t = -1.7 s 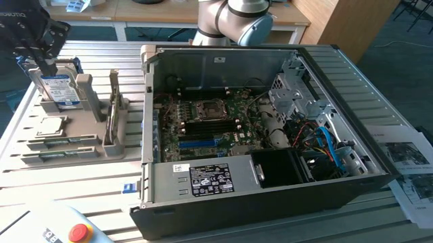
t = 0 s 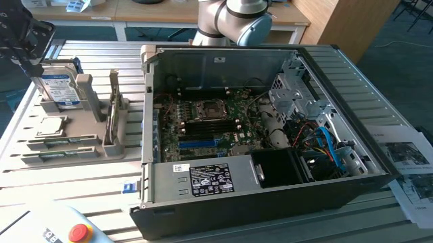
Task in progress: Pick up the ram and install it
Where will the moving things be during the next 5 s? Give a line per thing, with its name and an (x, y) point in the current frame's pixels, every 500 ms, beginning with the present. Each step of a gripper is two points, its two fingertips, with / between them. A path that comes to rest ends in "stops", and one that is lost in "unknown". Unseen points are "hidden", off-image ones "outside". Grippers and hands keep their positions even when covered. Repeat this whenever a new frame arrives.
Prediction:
gripper: (39, 74)/(39, 74) (41, 72)/(41, 72) (43, 67)/(43, 67) stops

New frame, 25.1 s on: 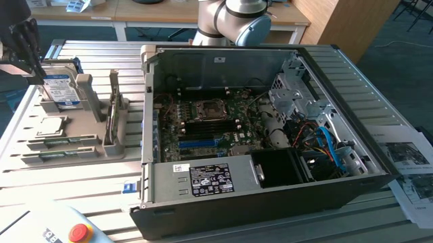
gripper: (41, 79)/(39, 83) (41, 80)/(39, 85) (40, 81)/(38, 86) (40, 82)/(38, 87) (41, 84)/(39, 89) (43, 88)/(41, 92) (45, 91)/(43, 96) (46, 94)/(44, 99) (48, 97)/(46, 102) (50, 100)/(48, 104) (51, 102)/(49, 107)

